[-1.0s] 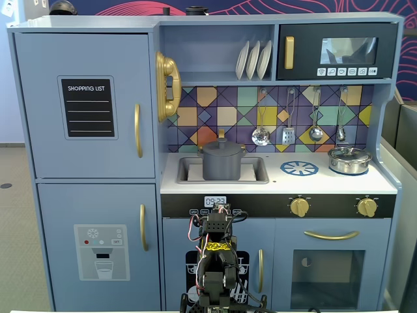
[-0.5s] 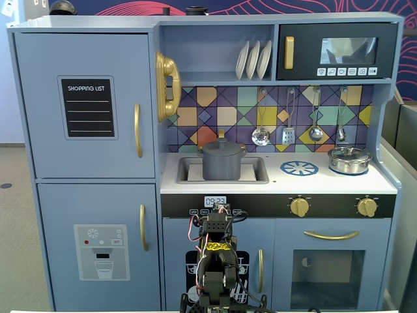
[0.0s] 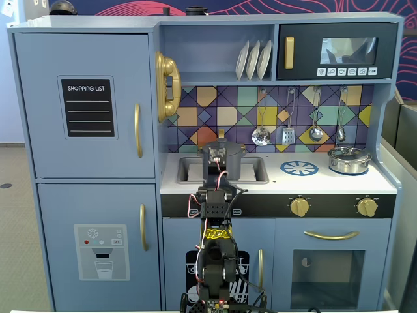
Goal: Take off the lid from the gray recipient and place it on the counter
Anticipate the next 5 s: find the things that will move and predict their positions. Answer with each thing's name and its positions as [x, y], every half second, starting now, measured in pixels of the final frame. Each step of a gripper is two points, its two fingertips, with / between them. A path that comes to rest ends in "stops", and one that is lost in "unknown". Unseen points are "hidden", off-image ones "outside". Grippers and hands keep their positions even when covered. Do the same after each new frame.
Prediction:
gray pot lid: [222, 147] [222, 147] [222, 147] [222, 147] [222, 147] [222, 147] [226, 145] [231, 142] [236, 139] [267, 140] [291, 153]
black robot gripper: [214, 172]/[218, 172] [214, 155]/[219, 155] [216, 149]/[221, 149] [216, 144]/[228, 144] [216, 141]/[233, 141] [216, 141]/[231, 141] [221, 139]/[232, 139] [226, 136]/[235, 136] [232, 133]/[239, 133] [263, 133]/[269, 134] [286, 146]/[293, 147]

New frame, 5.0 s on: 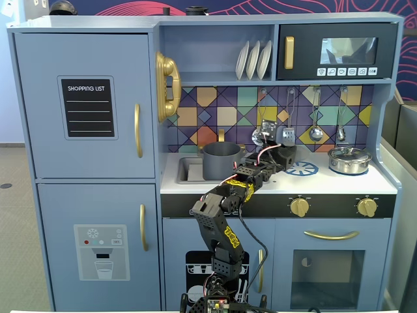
gray pot lid: [291, 153] [293, 167] [294, 173] [294, 177] [292, 177] stops
black robot gripper: [286, 146]/[293, 147] [290, 160]/[297, 162] [291, 167]/[298, 168] [290, 170]/[298, 171] [288, 170]/[296, 171] [287, 170]/[296, 172] [287, 170]/[300, 171] [288, 167]/[304, 166] [275, 152]/[292, 149] [232, 165]/[241, 164] [218, 195]/[224, 195]

